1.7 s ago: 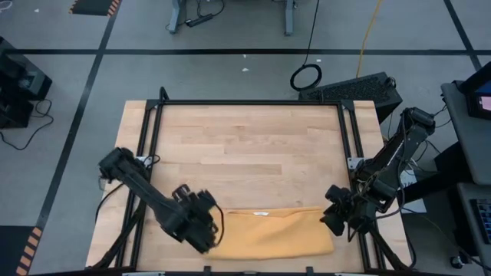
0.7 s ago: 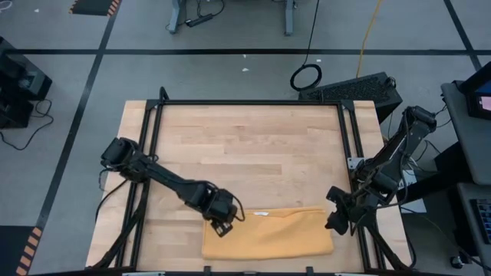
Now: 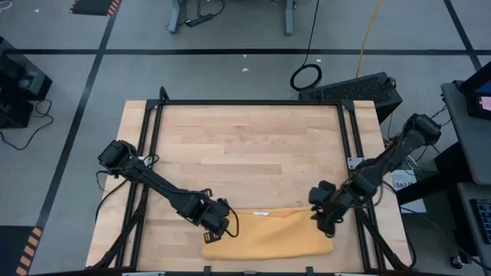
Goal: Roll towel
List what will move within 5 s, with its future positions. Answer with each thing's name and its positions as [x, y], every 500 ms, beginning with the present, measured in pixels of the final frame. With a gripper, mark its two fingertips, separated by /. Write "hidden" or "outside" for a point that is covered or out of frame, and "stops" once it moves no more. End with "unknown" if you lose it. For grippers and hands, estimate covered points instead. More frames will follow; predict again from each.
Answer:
robot's left gripper: [216, 215]/[217, 220] [212, 216]/[212, 216] [211, 216]/[211, 217] [211, 216]/[211, 217] [212, 213]/[213, 214] [205, 210]/[207, 212] [221, 210]/[224, 215] [221, 208]/[220, 217] [218, 209]/[216, 216] [219, 212]/[218, 218] [218, 217]/[218, 218]
robot's right gripper: [311, 219]/[312, 212] [320, 215]/[321, 213] [327, 219]/[331, 215] [326, 213]/[329, 211] [322, 214]/[324, 213] [323, 216]/[323, 216] [323, 216]/[323, 216] stops

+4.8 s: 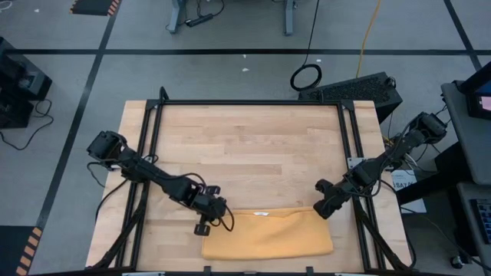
orange folded towel: [267, 233] [266, 233] [265, 232] [264, 232] [264, 231] [264, 231] [263, 231] [258, 231] stops
robot's left gripper: [219, 217]/[219, 218] [215, 217]/[215, 217] [212, 215]/[212, 215] [211, 215]/[211, 216] [212, 213]/[213, 213] [207, 211]/[209, 217] [210, 225]/[210, 227] [199, 226]/[199, 227] [219, 224]/[220, 224] [238, 215]/[238, 215] [234, 207]/[234, 208]
robot's right gripper: [320, 214]/[320, 214] [318, 214]/[318, 214] [319, 210]/[319, 210] [322, 208]/[322, 208] [320, 207]/[321, 206] [322, 206]/[327, 202] [307, 207]/[307, 207] [301, 223]/[301, 223] [302, 228]/[302, 228] [295, 217]/[295, 217] [288, 195]/[288, 195]

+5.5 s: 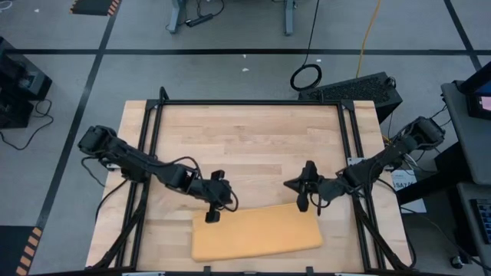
orange folded towel: [255, 231] [255, 231] [254, 221] [253, 210] [252, 199] [252, 199] [251, 200] [249, 200] [249, 196] [248, 187] [251, 182]
robot's left gripper: [232, 202]/[232, 203] [223, 225]/[223, 226] [216, 243]/[216, 245] [216, 194]/[217, 195] [213, 173]/[213, 174] [208, 196]/[209, 197] [204, 165]/[204, 166] [212, 187]/[212, 188] [202, 196]/[203, 196] [207, 161]/[207, 162] [216, 163]/[216, 164]
robot's right gripper: [284, 184]/[284, 184] [281, 188]/[281, 188] [268, 221]/[268, 221] [256, 229]/[256, 229] [258, 209]/[258, 209] [272, 216]/[272, 216] [274, 208]/[274, 208] [268, 209]/[268, 209] [262, 203]/[262, 203] [261, 201]/[261, 201] [261, 190]/[261, 190]

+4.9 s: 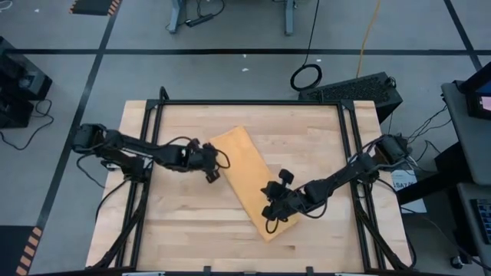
orange folded towel: [251, 182] [251, 182] [255, 183] [254, 181] [251, 176] [248, 172] stops
robot's left gripper: [215, 157]/[215, 158] [218, 162]/[218, 163] [231, 139]/[232, 139] [235, 160]/[236, 161] [231, 162]/[231, 162] [235, 160]/[235, 161] [233, 210]/[233, 211] [231, 224]/[229, 234] stops
robot's right gripper: [261, 189]/[261, 189] [256, 198]/[256, 198] [251, 198]/[251, 198] [249, 190]/[249, 190] [257, 195]/[257, 195] [253, 192]/[253, 192] [270, 230]/[270, 230] [270, 239]/[268, 229] [268, 243]/[266, 231] [262, 230]/[262, 219] [270, 232]/[270, 225]

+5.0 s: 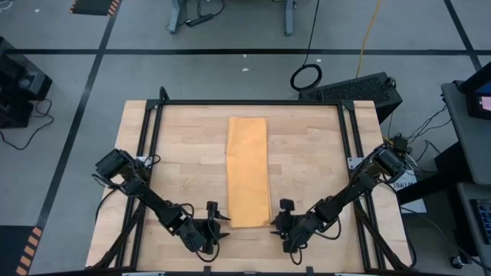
robot's left gripper: [231, 220]/[230, 234] [231, 220]/[230, 234] [232, 220]/[230, 234] [234, 216]/[233, 230] [242, 218]/[239, 231] [224, 207]/[221, 216] [217, 210]/[214, 220] [218, 210]/[215, 218] [239, 215]/[237, 224] [248, 218]/[245, 226] [249, 215]/[245, 223]
robot's right gripper: [270, 232]/[270, 225] [262, 230]/[262, 223] [274, 226]/[274, 219] [268, 225]/[268, 218] [268, 224]/[268, 219] [266, 237]/[265, 230] [250, 229]/[250, 216] [251, 228]/[250, 216] [254, 229]/[252, 216] [258, 231]/[256, 218] [257, 230]/[256, 218]

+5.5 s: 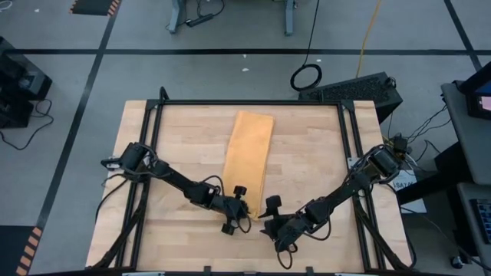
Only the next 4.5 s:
robot's left gripper: [250, 215]/[250, 215] [253, 216]/[253, 217] [254, 217]/[253, 217] [254, 218]/[254, 219] [253, 215]/[250, 224] [230, 209]/[227, 226] [219, 211]/[221, 229] [216, 218]/[213, 234] [223, 211]/[220, 223] [225, 209]/[222, 220]
robot's right gripper: [260, 230]/[258, 218] [259, 223]/[258, 211] [257, 220]/[256, 213] [256, 219]/[256, 214] [256, 218]/[255, 217] [256, 219]/[256, 218] [254, 216]/[254, 215] [254, 215]/[254, 214] stops

